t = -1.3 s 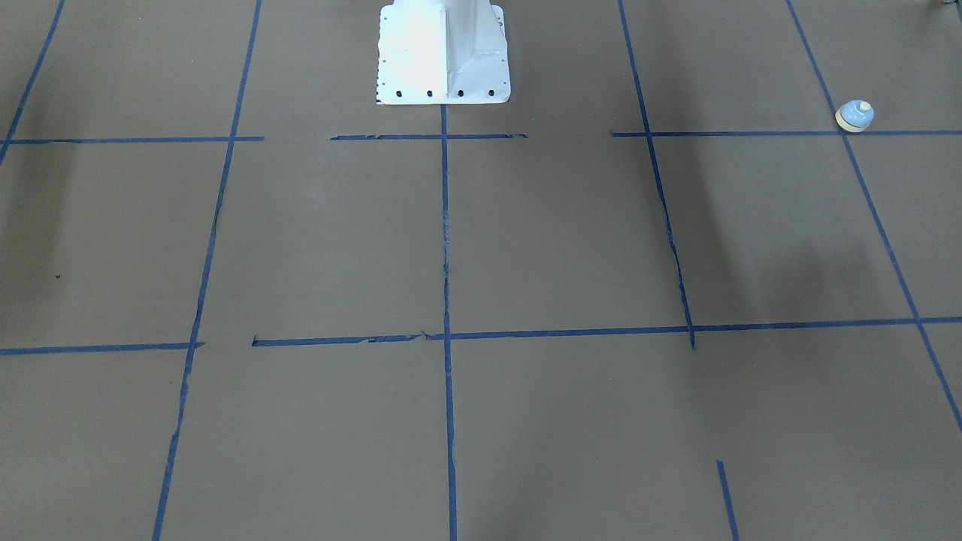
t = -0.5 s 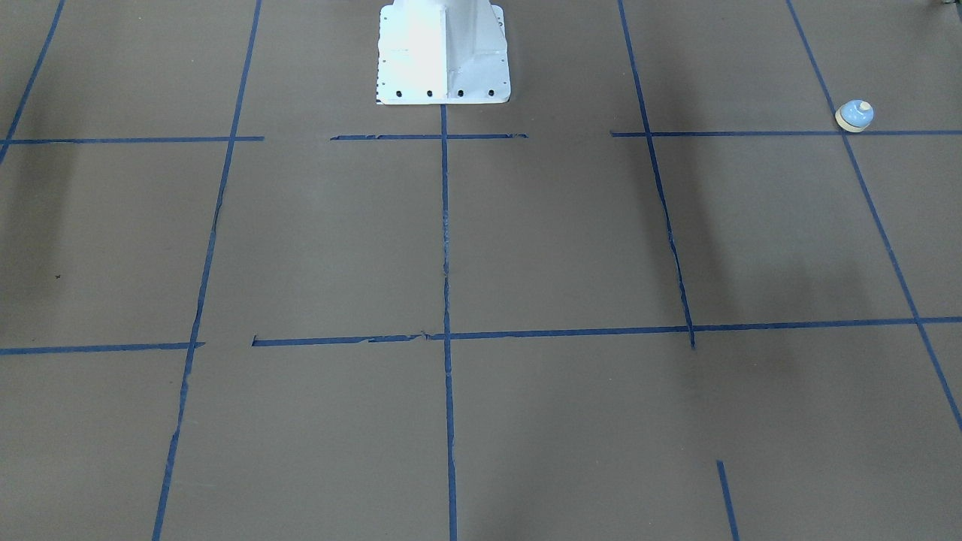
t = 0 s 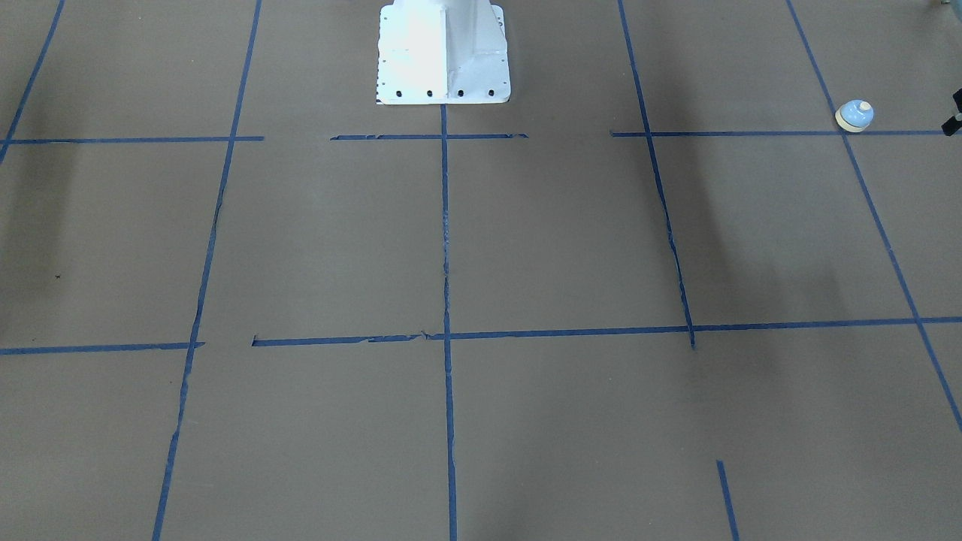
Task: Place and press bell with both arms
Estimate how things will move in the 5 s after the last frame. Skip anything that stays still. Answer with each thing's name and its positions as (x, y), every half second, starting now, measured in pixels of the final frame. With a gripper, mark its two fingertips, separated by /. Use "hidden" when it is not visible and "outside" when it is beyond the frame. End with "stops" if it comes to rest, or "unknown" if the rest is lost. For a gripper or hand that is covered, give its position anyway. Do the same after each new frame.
small blue bell: (854, 116) (854, 116) (854, 116) (854, 116) (854, 116) (853, 116) (850, 118) (846, 129) (841, 145) (779, 216) (677, 252)
robot's left gripper: outside/(946, 135) (915, 150)/(866, 148) (891, 134)/(846, 131) (881, 126)/(838, 120) (877, 123)/(834, 117) (871, 122)/(836, 117) (860, 125)/(829, 119) (859, 140)/(827, 133) (839, 170)/(806, 163) (791, 223)/(755, 216) (672, 252)/(633, 248)

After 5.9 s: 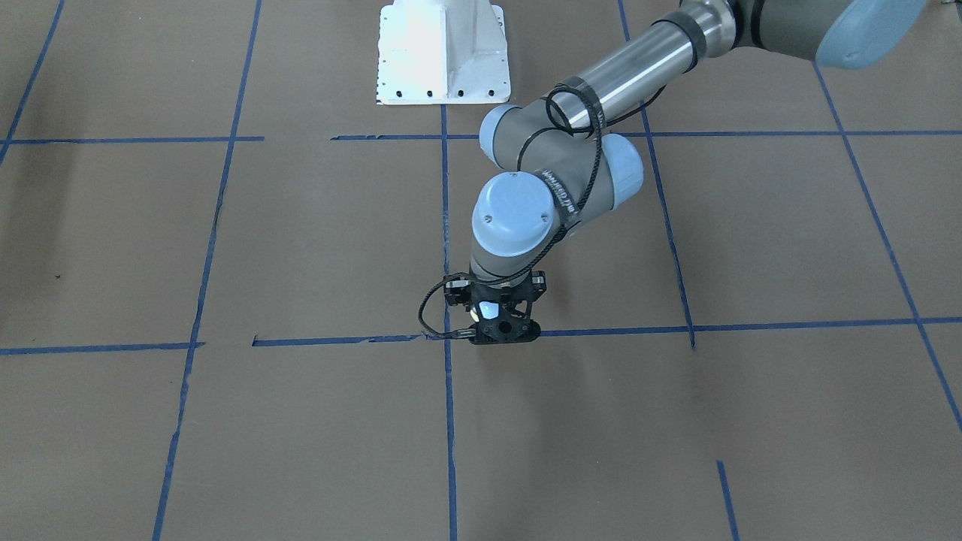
small blue bell: (490, 310) (474, 313) (459, 316) (448, 319) stops
robot's left gripper: (495, 307)/(456, 309) (469, 308)/(431, 309) (466, 310)/(428, 311) (466, 307)/(424, 308) (477, 307)/(421, 308) (609, 296)/(551, 291) (811, 250)/(751, 240) outside/(933, 184) outside stops
robot's right gripper: outside outside outside outside outside outside outside outside outside (206, 242)/(141, 259) (359, 250)/(297, 262)

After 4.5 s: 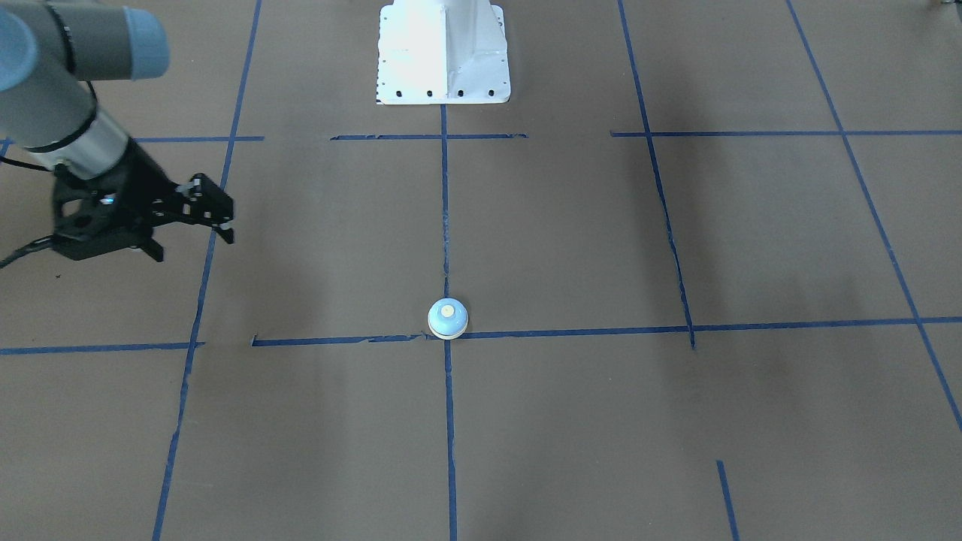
robot's right gripper: (222, 243)/(157, 259) (368, 252)/(306, 263) (445, 277)/(403, 281) (449, 300)/(449, 300) (446, 322)/(446, 322) (449, 323)/(449, 323) (450, 320)/(450, 320) (459, 319)/(459, 319) (425, 339)/(425, 339) (266, 380)/(248, 384) (63, 370)/(16, 385)

